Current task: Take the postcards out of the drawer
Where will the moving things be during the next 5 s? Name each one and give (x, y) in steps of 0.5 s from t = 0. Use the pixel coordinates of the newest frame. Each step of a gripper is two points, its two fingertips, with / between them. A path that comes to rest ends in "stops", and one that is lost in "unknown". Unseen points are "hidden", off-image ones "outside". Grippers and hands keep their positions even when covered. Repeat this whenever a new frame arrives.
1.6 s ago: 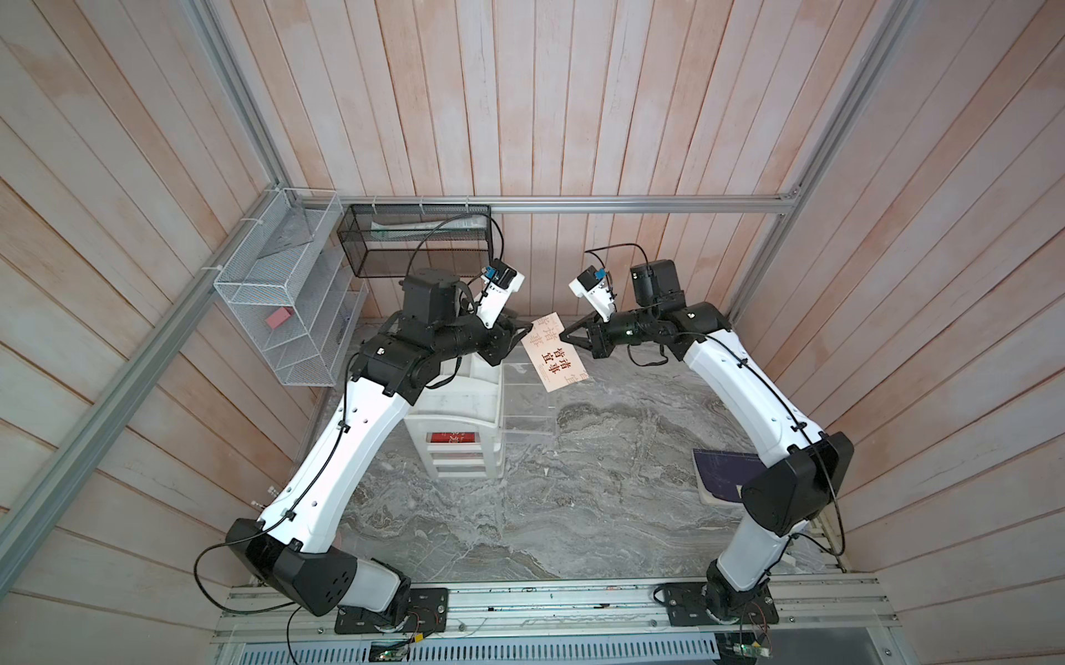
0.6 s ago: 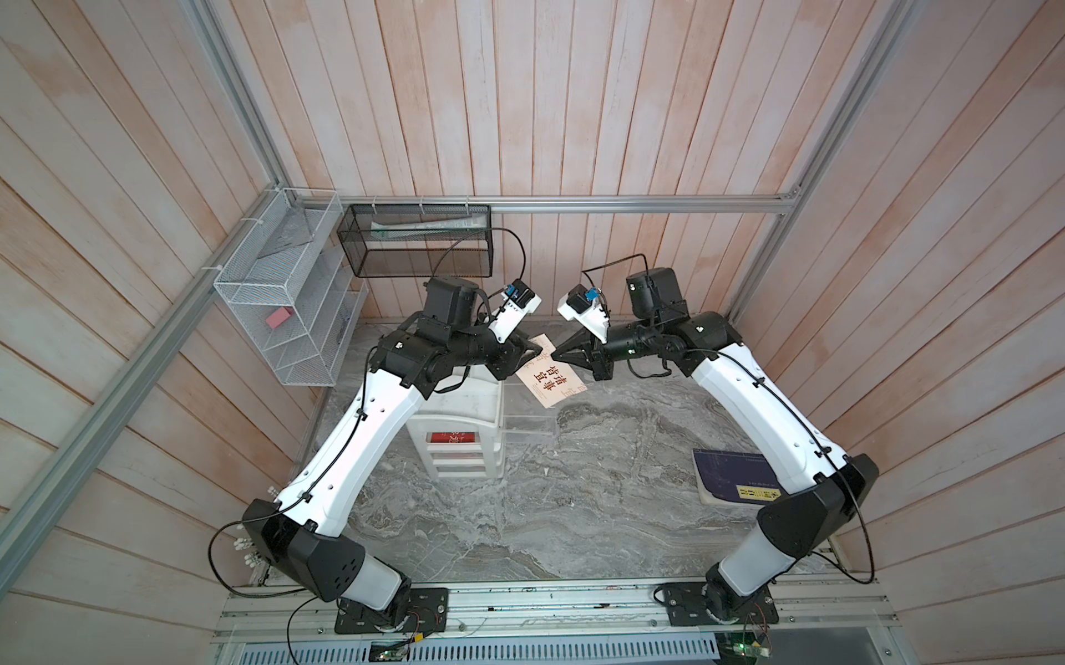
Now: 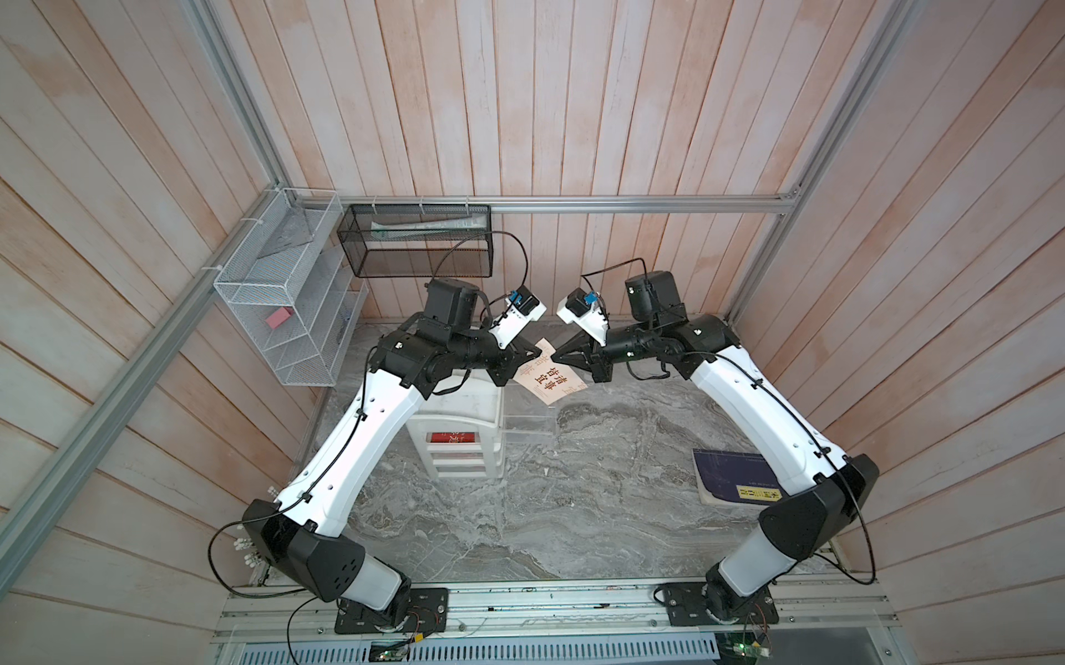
beige postcard: (549, 374) (540, 357) (538, 341) (547, 332) (553, 336) (556, 337) (555, 337) (558, 332) (578, 338) (608, 372) (575, 459)
robot's left gripper: (539, 353)/(540, 353) (538, 350)/(538, 350) (523, 321)/(523, 321) (531, 315)/(531, 315) (534, 316)/(534, 316) (535, 319)/(535, 319) (531, 318)/(531, 318) (526, 315)/(532, 318) (494, 308)/(505, 311) (443, 318)/(455, 318) (438, 326)/(450, 326)
robot's right gripper: (551, 359)/(552, 358) (565, 347)/(568, 341) (593, 339)/(601, 333) (587, 336)/(590, 330) (574, 335)/(573, 331) (575, 336)/(574, 332) (573, 337)/(573, 336) (571, 337)/(571, 337) (608, 324)/(608, 324) (626, 374)/(626, 374) (590, 459)/(590, 459)

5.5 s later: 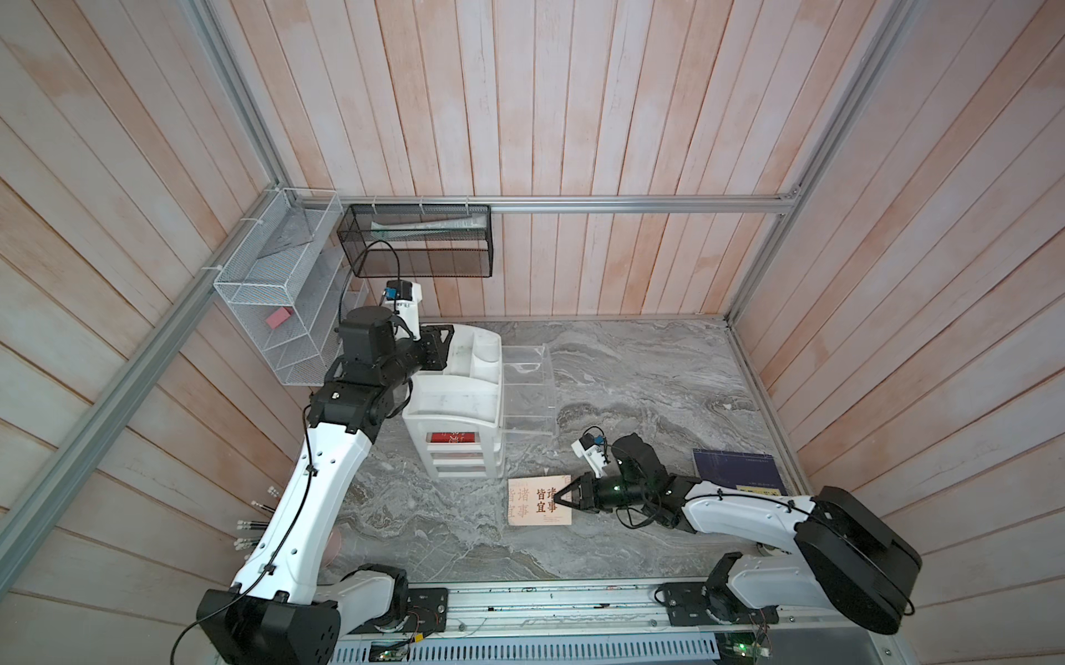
beige postcard: (539, 500) (525, 511) (524, 514) (524, 516) (516, 518) stops
robot's left gripper: (440, 329)/(452, 329) (439, 335)/(452, 335) (439, 336)/(451, 336) (437, 335)/(450, 335) (435, 338)/(447, 338) (425, 343)/(438, 342) (414, 350)/(427, 348) (414, 354)/(423, 353) stops
robot's right gripper: (555, 498)/(555, 498) (540, 510)/(541, 510) (540, 511)/(547, 514) (547, 512)/(556, 514) (536, 511)/(544, 513) (535, 508)/(543, 510) (541, 502)/(549, 504) (571, 468)/(576, 470) (579, 425)/(584, 426) (572, 399)/(577, 400) (558, 383)/(563, 384)

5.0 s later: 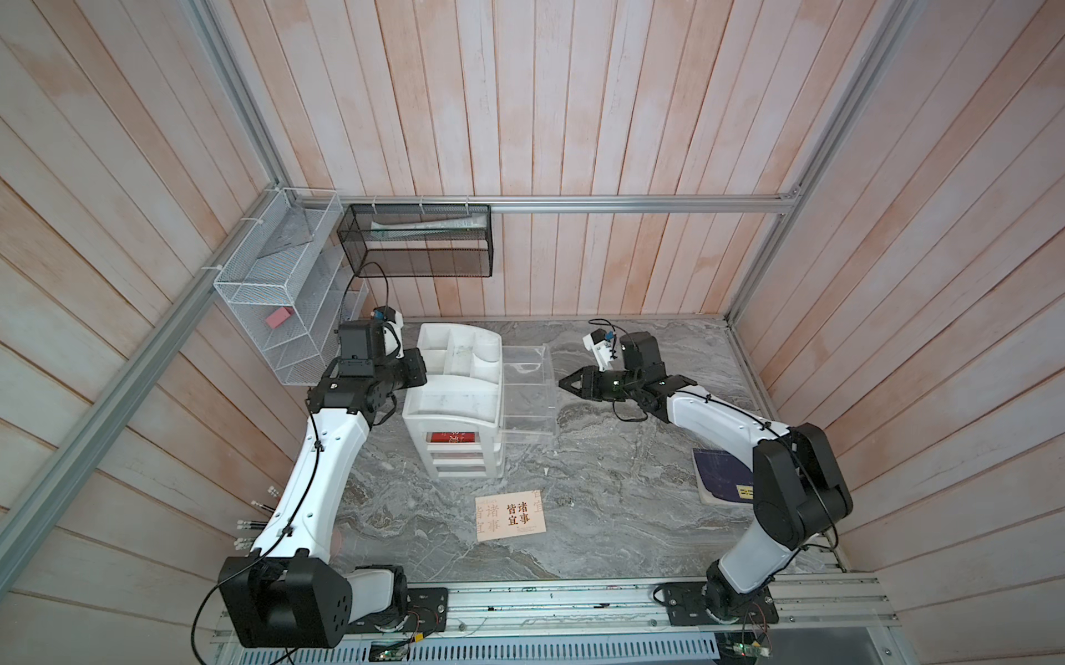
clear plastic drawer: (516, 389) (493, 389) (470, 389) (461, 389) stops
robot's right gripper: (559, 384)/(564, 385) (534, 383)/(539, 383) (511, 385)/(516, 385) (500, 385)/(505, 385) (524, 401)/(529, 403) (520, 403)/(524, 405) (511, 410)/(515, 413) (508, 411)/(513, 416) (503, 406)/(507, 411) stops

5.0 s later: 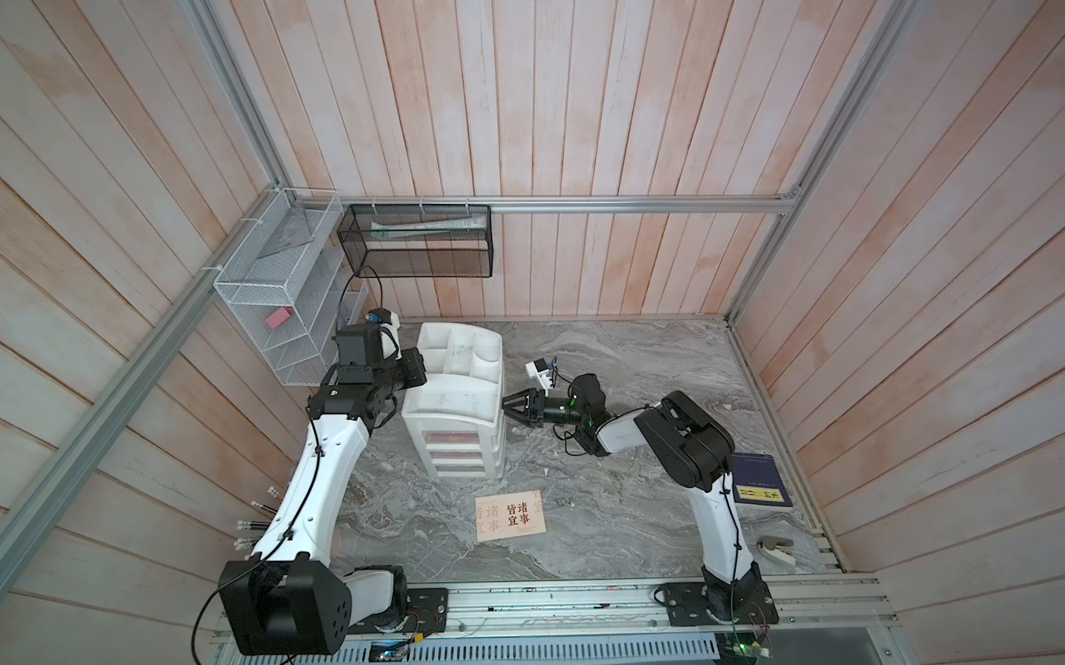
robot's right gripper: (497, 403)/(499, 410) (503, 405)/(503, 411) (508, 404)/(506, 411) (519, 403)/(517, 409) (522, 403)/(521, 408) (520, 406)/(521, 410) (520, 408)/(523, 412) (520, 407)/(523, 411) (532, 400)/(535, 403) (534, 391)/(539, 395) (518, 400)/(524, 404)

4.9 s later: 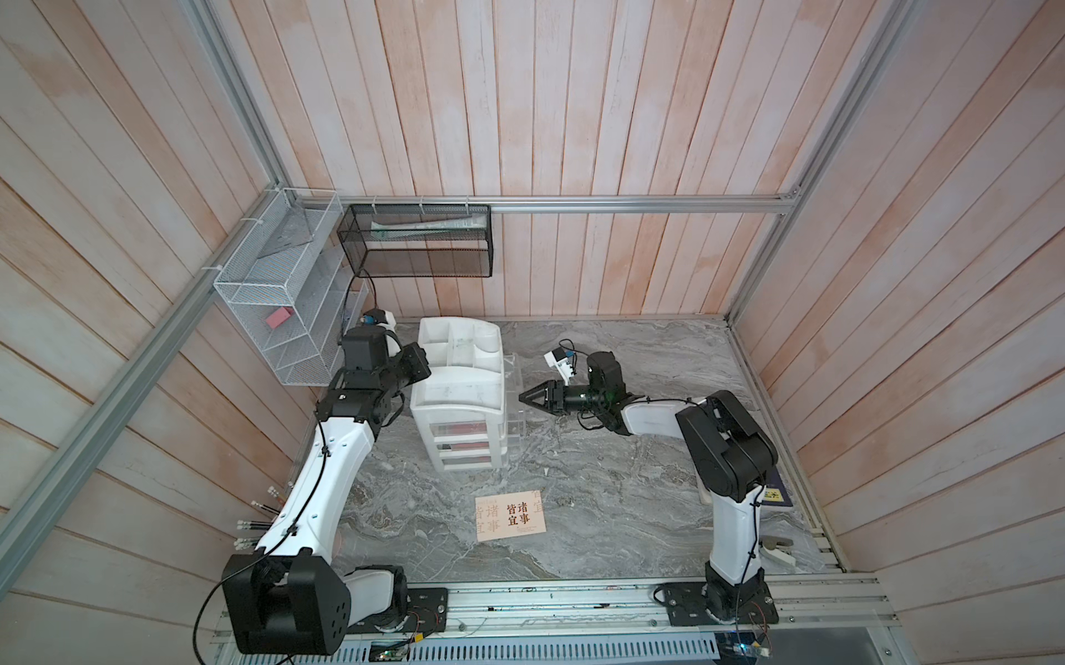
red postcard: (469, 409) (469, 409) (469, 409) (481, 410) (489, 411) (495, 412) (501, 412) (506, 413) stops
clear plastic drawer: (481, 396) (479, 396) (479, 396) (491, 397) (499, 398) (505, 398) (511, 399) (516, 399) stops
robot's right gripper: (519, 398)/(526, 402) (514, 401)/(518, 405) (517, 401)/(521, 405) (527, 403)/(531, 407) (536, 404)/(540, 408) (543, 404)/(546, 408) (547, 404)/(551, 408) (550, 399)/(554, 403) (551, 398)/(555, 402) (557, 391)/(563, 395) (554, 391)/(558, 394)

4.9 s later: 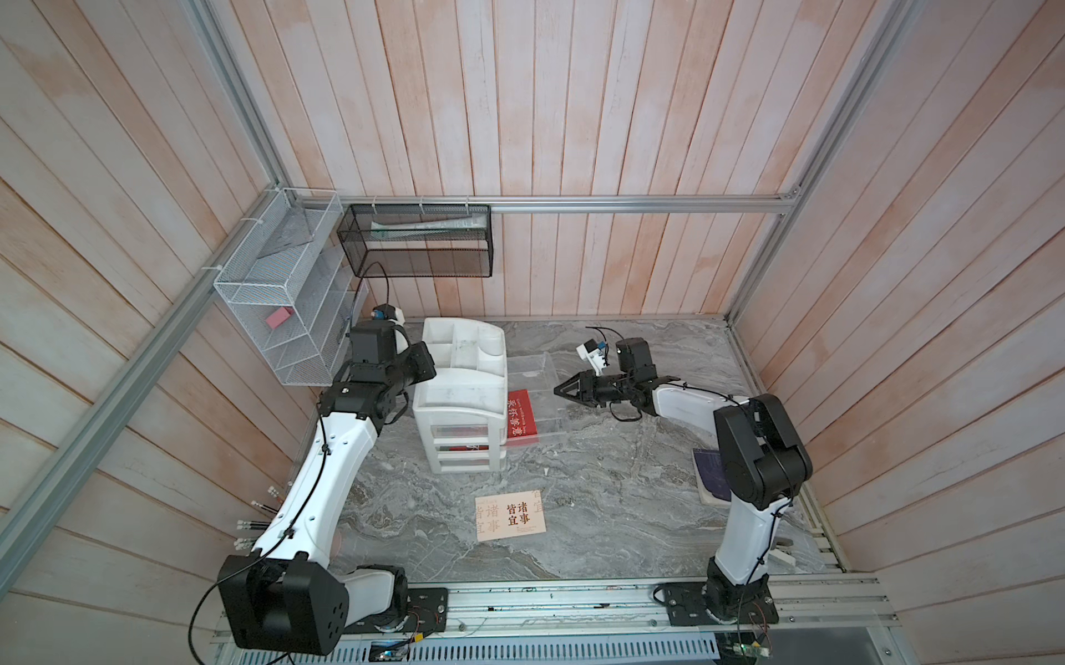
robot's right gripper: (554, 391)/(559, 394) (554, 395)/(558, 397) (554, 382)/(561, 384) (534, 377)/(544, 378) (519, 394)/(532, 393) (517, 398)/(530, 398) (514, 401)/(525, 400) (513, 398)/(521, 398) (510, 405)/(515, 405) (514, 406)/(515, 406) (522, 395)/(522, 395)

